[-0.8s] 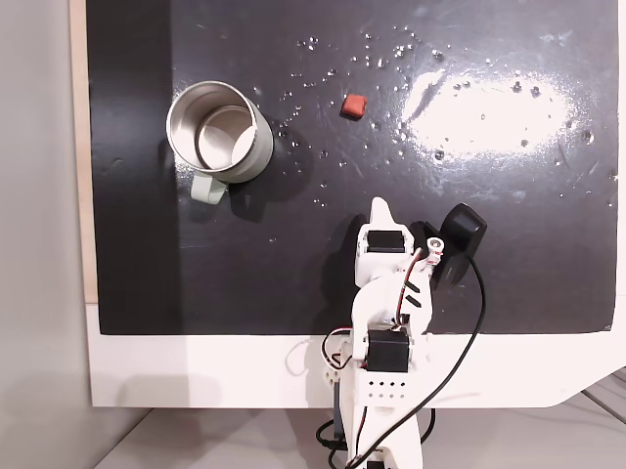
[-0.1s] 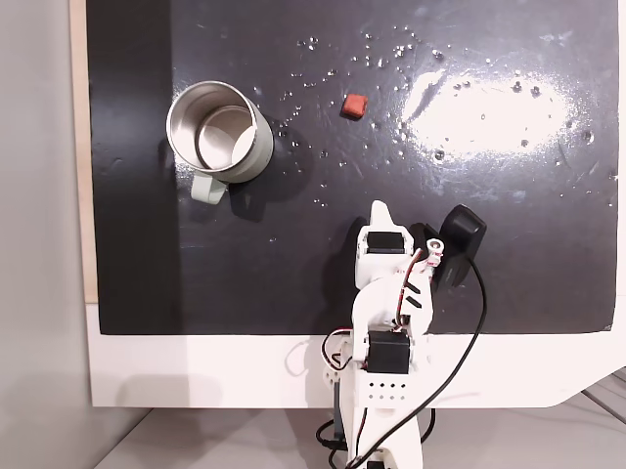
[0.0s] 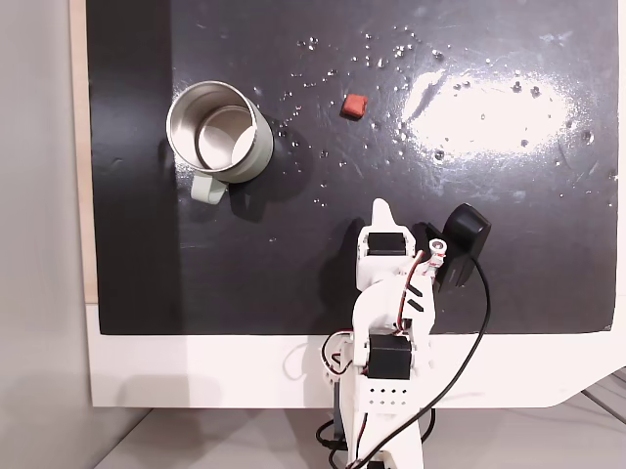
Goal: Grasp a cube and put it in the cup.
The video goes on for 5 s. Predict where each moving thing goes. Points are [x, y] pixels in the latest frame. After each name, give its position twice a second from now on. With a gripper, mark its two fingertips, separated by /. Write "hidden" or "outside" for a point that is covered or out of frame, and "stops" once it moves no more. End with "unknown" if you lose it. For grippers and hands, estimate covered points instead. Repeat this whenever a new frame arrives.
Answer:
gripper: [384, 203]/[384, 203] [365, 168]/[365, 168] [336, 133]/[336, 133] [336, 108]/[336, 108] [347, 112]/[356, 76] [365, 117]/[379, 75] [363, 117]/[376, 76] [362, 115]/[375, 76] [357, 122]/[368, 84] [358, 122]/[361, 110] [359, 116]/[362, 105]

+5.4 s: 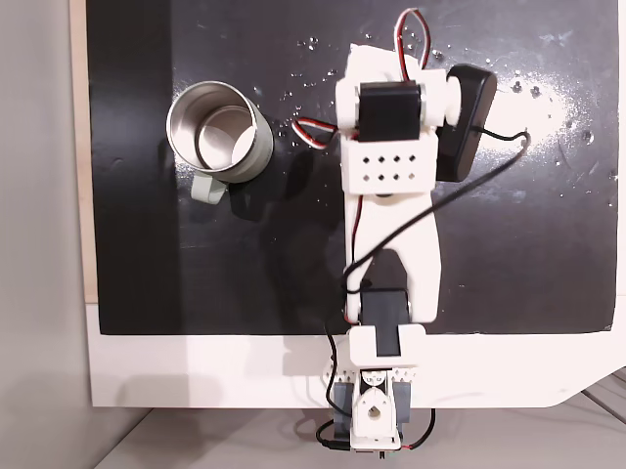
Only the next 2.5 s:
gripper: [364, 101]/[368, 88] [366, 99]/[371, 85] [262, 113]/[259, 100] [220, 123]/[215, 112] [207, 131]/[187, 93] [208, 129]/[187, 89]

